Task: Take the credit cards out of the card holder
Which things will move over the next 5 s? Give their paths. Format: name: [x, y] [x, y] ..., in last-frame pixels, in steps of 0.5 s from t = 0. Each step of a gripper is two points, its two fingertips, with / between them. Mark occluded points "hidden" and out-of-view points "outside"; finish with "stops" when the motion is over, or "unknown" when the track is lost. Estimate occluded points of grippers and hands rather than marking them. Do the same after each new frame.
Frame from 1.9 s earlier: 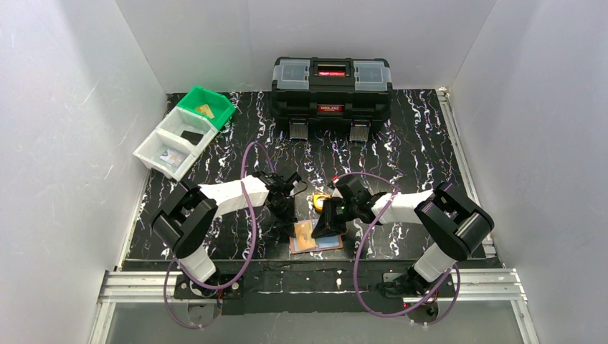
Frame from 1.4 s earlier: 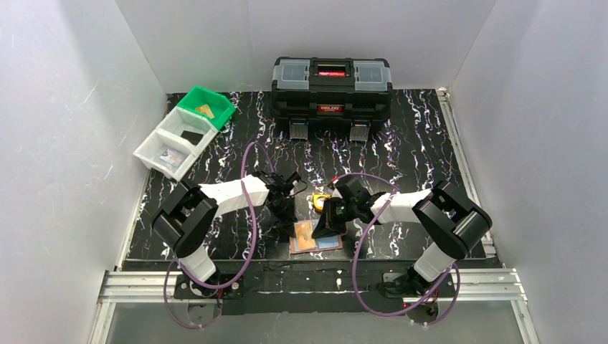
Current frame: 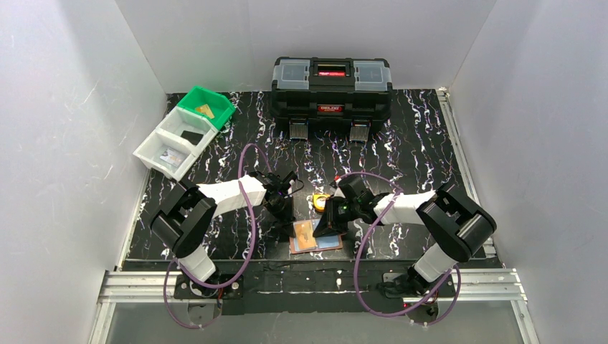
orange credit card: [305, 236] [305, 236] [305, 236] [307, 236] [308, 235] [309, 235] [315, 233] [320, 224] [316, 207] [306, 189] [303, 181]
left gripper: [290, 236]/[294, 234] [290, 236]/[294, 234] [290, 236]/[294, 234] [290, 236]/[294, 234] [290, 236]/[294, 234] [290, 236]/[294, 234] [290, 236]/[294, 234] [284, 220]/[296, 217] [284, 199]/[299, 194] [295, 187]/[304, 179] [300, 179]/[304, 174]
right gripper: [313, 234]/[318, 237] [313, 235]/[317, 237] [312, 236]/[316, 238] [314, 235]/[317, 237] [314, 235]/[317, 237] [313, 234]/[316, 237] [319, 232]/[321, 234] [324, 223]/[326, 225] [320, 206]/[322, 208] [312, 188]/[314, 190] [308, 181]/[311, 184]

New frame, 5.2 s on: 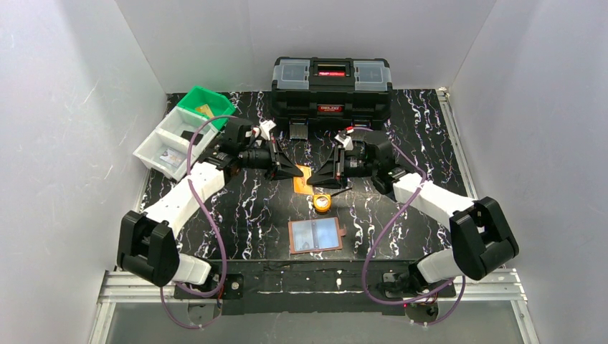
orange credit card: [303, 181] [278, 168] [245, 125] [209, 111] stops
left gripper: [301, 177]/[304, 174] [272, 164]/[275, 161] [235, 121]/[237, 118] [203, 107]/[206, 104] [198, 109]/[210, 90] [205, 117]/[219, 94] [229, 162]/[246, 147] [254, 211]/[272, 204] [258, 219]/[276, 213] [259, 219]/[277, 212] [269, 225]/[285, 220]
right gripper: [308, 181]/[311, 184] [313, 186]/[331, 195] [323, 194]/[343, 200] [324, 196]/[344, 202] [324, 196]/[344, 202] [325, 196]/[345, 203] [315, 214]/[335, 218] [301, 235]/[321, 235] [294, 238]/[314, 237] [296, 239]/[316, 237] [301, 238]/[315, 238]

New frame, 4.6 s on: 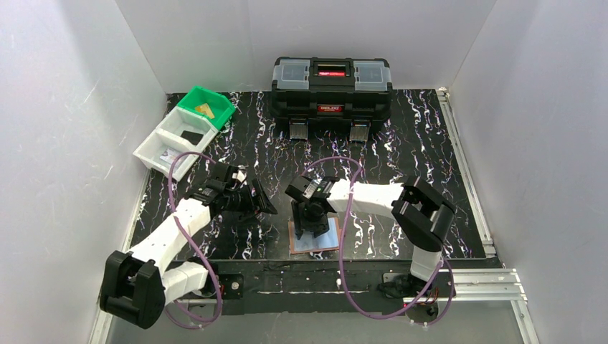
left gripper: [259, 219]/[277, 212] [272, 227]/[286, 222] [284, 235]/[295, 231] [288, 238]/[298, 235] [295, 239]/[301, 236] [298, 235]/[304, 233] [310, 233]/[317, 231] [313, 230]/[321, 229] [299, 227]/[308, 225] [291, 225]/[299, 224] [292, 229]/[298, 227]
right gripper: [297, 239]/[315, 238] [302, 238]/[315, 238] [307, 238]/[315, 238] [308, 238]/[314, 238] [308, 239]/[313, 239] [307, 224]/[317, 225] [319, 219]/[334, 222] [326, 220]/[342, 224] [319, 225]/[334, 228] [313, 229]/[326, 232] [311, 231]/[322, 234]

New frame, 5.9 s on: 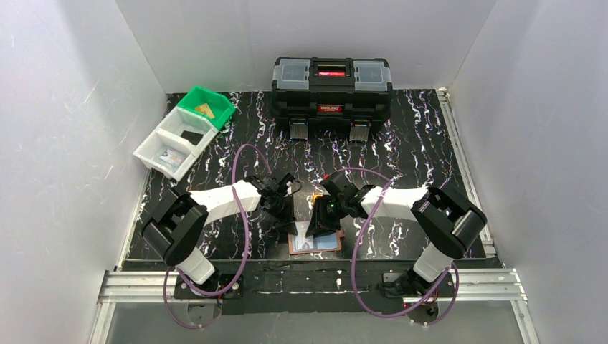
white credit card: [303, 237] [305, 237] [307, 237] [308, 237] [309, 237] [311, 237] [311, 237] [313, 236] [317, 232] [319, 226] [316, 217]
left gripper: [293, 235]/[296, 233] [294, 235]/[298, 234] [295, 236]/[299, 234] [295, 236]/[299, 234] [294, 236]/[297, 234] [292, 236]/[295, 234] [292, 236]/[295, 234] [292, 236]/[295, 234] [287, 227]/[296, 225] [282, 215]/[297, 213] [283, 206]/[299, 203]
right gripper: [306, 236]/[314, 238] [309, 236]/[316, 238] [311, 235]/[316, 238] [313, 235]/[316, 237] [314, 235]/[317, 237] [317, 235]/[320, 237] [313, 235]/[317, 237] [318, 234]/[321, 236] [321, 229]/[324, 231] [323, 223]/[326, 225] [321, 214]/[323, 216]

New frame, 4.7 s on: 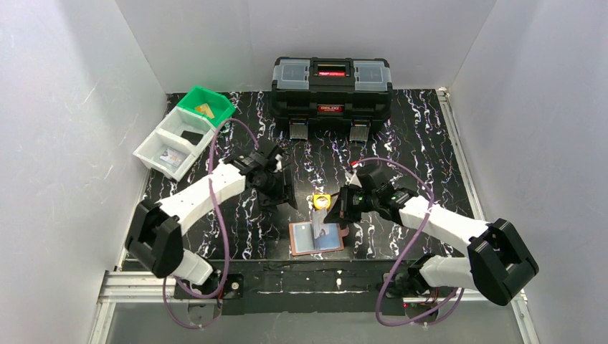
white credit card: [319, 224] [313, 212] [307, 201] [293, 188] [265, 174] [237, 160] hidden hidden hidden [172, 157] [172, 157]
left gripper: [279, 210]/[297, 208] [286, 202]/[301, 199] [293, 195]/[304, 189] [288, 185]/[295, 179] [259, 170]/[264, 166] [230, 156]/[233, 153] [185, 150]/[190, 147] [178, 149]/[185, 144] [171, 149]/[180, 141] [172, 153]/[184, 144] [201, 176]/[216, 168]
right gripper: [324, 220]/[327, 222] [318, 209]/[321, 212] [312, 198]/[315, 201] [310, 192]/[316, 195] [315, 194]/[327, 199] [320, 196]/[339, 202] [320, 196]/[340, 202] [320, 195]/[340, 202] [319, 195]/[339, 202] [318, 198]/[338, 204] [313, 213]/[333, 218]

